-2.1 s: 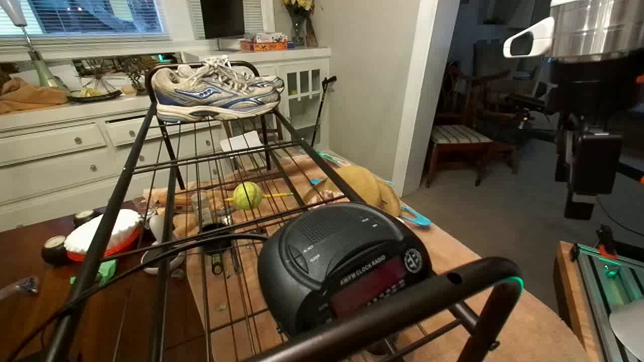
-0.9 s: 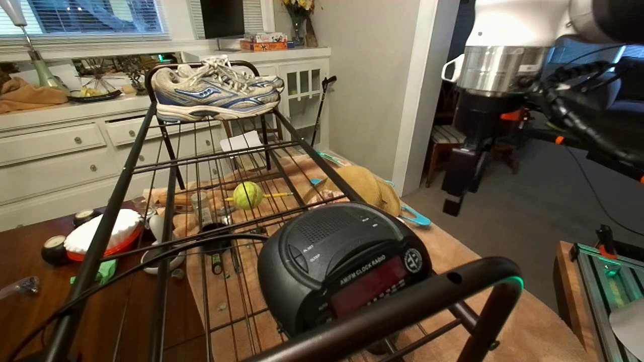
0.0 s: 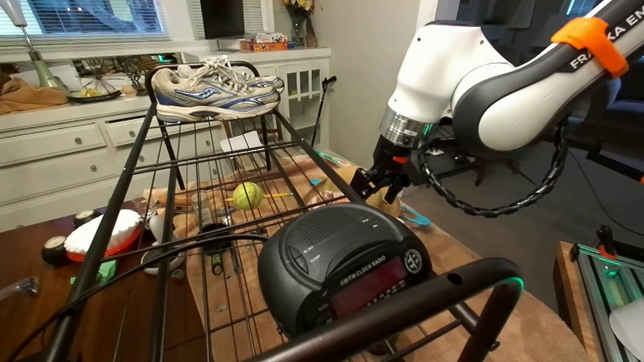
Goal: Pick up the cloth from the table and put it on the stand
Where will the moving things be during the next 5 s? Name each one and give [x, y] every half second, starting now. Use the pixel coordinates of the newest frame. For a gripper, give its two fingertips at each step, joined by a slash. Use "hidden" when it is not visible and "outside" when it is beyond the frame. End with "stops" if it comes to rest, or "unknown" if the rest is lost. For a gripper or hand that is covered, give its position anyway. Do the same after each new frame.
orange and white plaid cloth: [336, 213] [336, 213] [336, 213] [336, 213] [340, 209] [344, 193] [339, 160] [333, 120] [310, 78] [261, 56] [204, 106]
gripper: [387, 201]/[357, 211] [383, 199]/[353, 208] [371, 209]/[346, 216] [358, 218]/[350, 221] [345, 208]/[342, 208] [344, 177]/[341, 177] [341, 120]/[338, 119] [329, 64]/[325, 62] outside outside outside

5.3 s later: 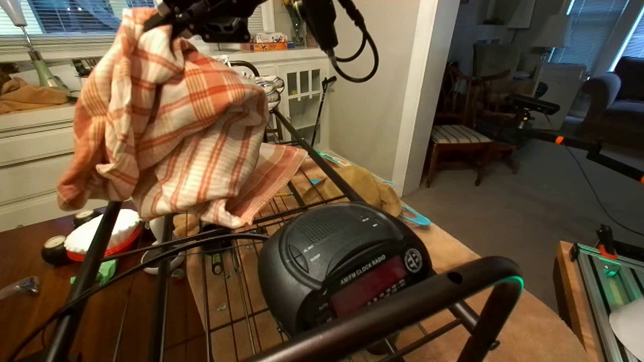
orange and white plaid cloth: [173, 136] [165, 151] [158, 154] stops
gripper: [155, 38]/[149, 33] [139, 86]/[133, 81] [139, 84]/[102, 52] [211, 44]/outside [280, 86]/[246, 69] [300, 116]/[271, 111] [309, 130]/[285, 131] [305, 141]/[286, 146] [296, 147]/[281, 153] [290, 155]/[280, 159] [288, 153]/[284, 155]

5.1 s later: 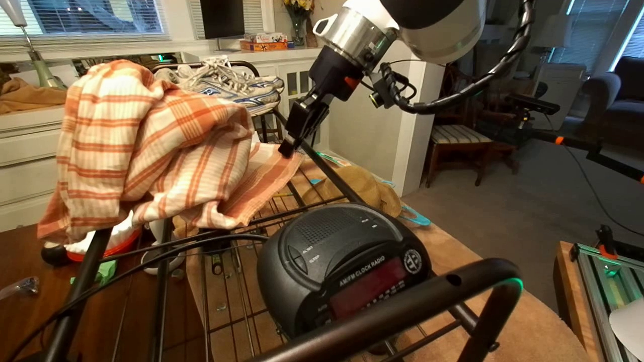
orange and white plaid cloth: [157, 154] [158, 152] [159, 143] [162, 154] [164, 166] [169, 173] [186, 165] [196, 163] [197, 167] [197, 172] [200, 173]
gripper: [287, 153]/[283, 154] [281, 144]/[280, 144] [268, 67]/[267, 66] outside outside outside [338, 17]/[337, 16] [374, 38]/[373, 37] [386, 91]/[385, 90] [394, 145]/[393, 144] [397, 165]/[396, 165]

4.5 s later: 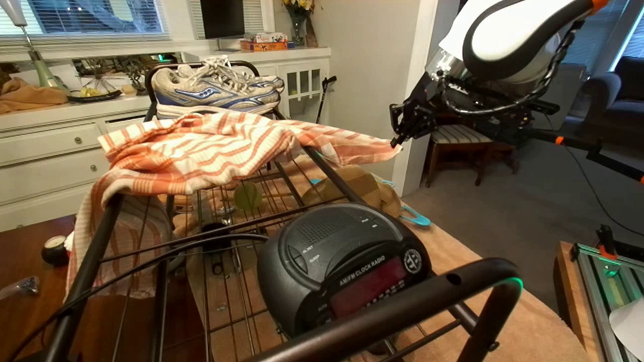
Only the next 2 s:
gripper: [394, 147]/[393, 146] [398, 166]/[397, 166] [397, 173]/[395, 173] [391, 126]/[373, 122] [385, 68]/[355, 47]

